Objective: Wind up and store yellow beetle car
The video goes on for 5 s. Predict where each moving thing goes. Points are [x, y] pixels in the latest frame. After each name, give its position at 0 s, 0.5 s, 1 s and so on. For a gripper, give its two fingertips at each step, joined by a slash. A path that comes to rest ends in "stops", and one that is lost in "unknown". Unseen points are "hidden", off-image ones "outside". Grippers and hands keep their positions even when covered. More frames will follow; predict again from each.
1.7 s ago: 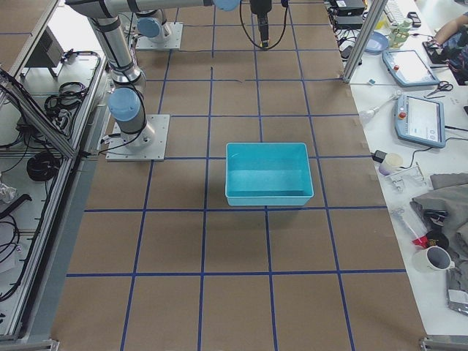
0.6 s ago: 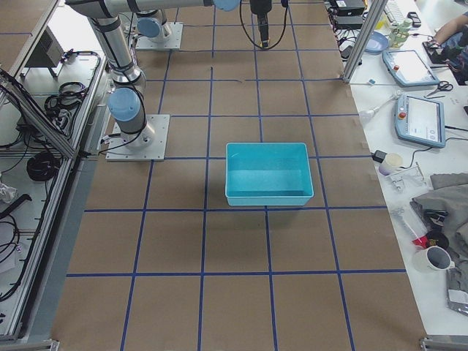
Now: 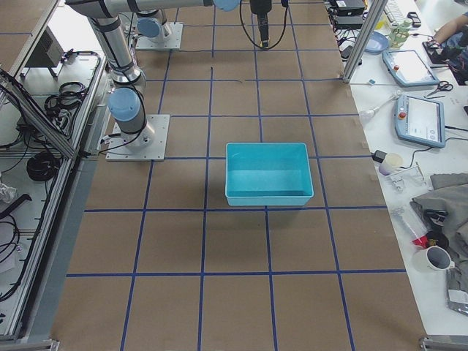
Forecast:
robot's left gripper: outside outside outside outside outside [265, 2]/[255, 9] [272, 14]/[258, 19] [276, 27]/[261, 28] [274, 35]/[260, 34] [274, 38]/[259, 37] [273, 40]/[259, 38]

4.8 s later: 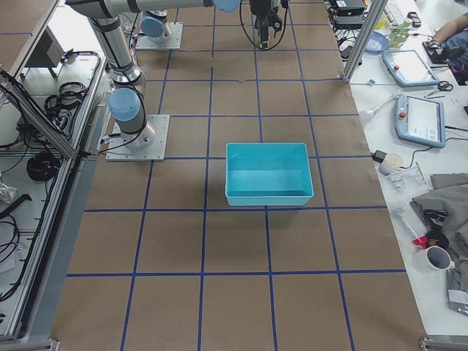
yellow beetle toy car: [264, 42] [264, 42] [264, 42] [264, 40] [263, 39] [262, 36] [261, 33] [259, 30] [258, 33] [255, 63] [252, 92]
robot's left gripper: [273, 39]/[259, 37] [272, 41]/[258, 39] [270, 43]/[258, 42] [268, 43]/[260, 43] [267, 41]/[260, 40] [266, 38]/[260, 38] [265, 33]/[259, 33] [264, 29]/[257, 28] [264, 26]/[256, 26] [267, 23]/[255, 23] [268, 20]/[257, 20]

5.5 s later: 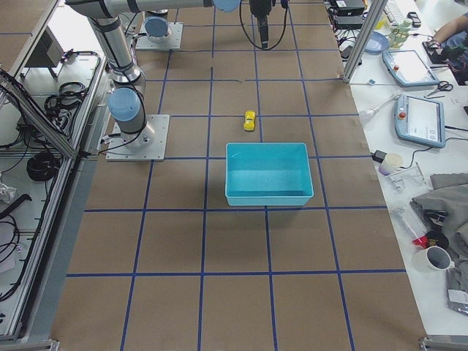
yellow beetle toy car: [249, 121] [248, 129] [248, 137] [247, 142] stops
robot's left gripper: [267, 17]/[256, 19] [266, 13]/[256, 17] [263, 5]/[255, 11] outside/[253, 4] outside outside stops
robot's right gripper: [263, 34]/[265, 48] [263, 34]/[265, 48] [263, 34]/[265, 48] [263, 35]/[265, 49] [261, 38]/[264, 52] [258, 48]/[269, 60] [252, 61]/[270, 71] [244, 85]/[264, 93] [237, 108]/[258, 112] [233, 131]/[253, 131] [231, 141]/[250, 140]

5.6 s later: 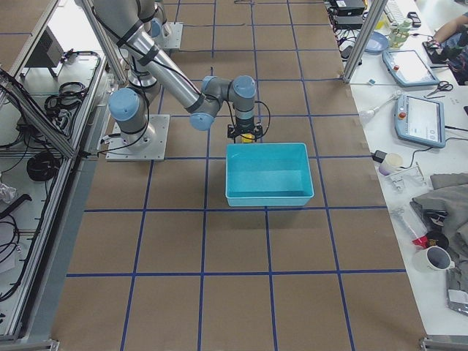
yellow beetle toy car: [247, 142] [246, 142] [248, 141] [254, 134] [261, 129] [268, 124] [274, 123] [269, 149] [260, 175] [257, 179] [257, 179]
robot's right gripper: [235, 143]/[254, 141] [237, 144]/[252, 143] [241, 143]/[250, 143] [248, 135]/[258, 135] [255, 126]/[265, 125] [262, 118]/[273, 118] [268, 125]/[280, 125] [261, 156]/[273, 156] [253, 176]/[264, 175] stops

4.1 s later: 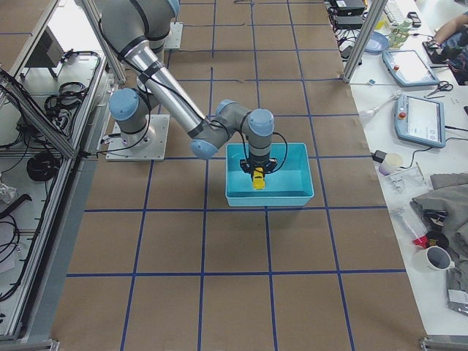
robot's right gripper: [252, 177]/[263, 176] [252, 178]/[262, 178] [251, 178]/[262, 178] [250, 179]/[261, 178] [249, 178]/[262, 178] [248, 172]/[270, 172] [255, 150]/[279, 152] [265, 123]/[289, 126] [268, 91]/[289, 98] [265, 57]/[277, 69] [263, 43]/[268, 57]

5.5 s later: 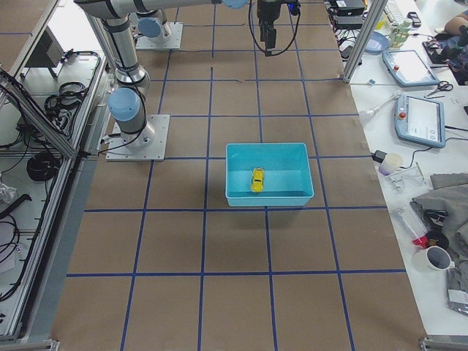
robot's right gripper: [263, 43]/[268, 56] [264, 43]/[268, 56] [264, 42]/[268, 56] [272, 40]/[274, 55] stops

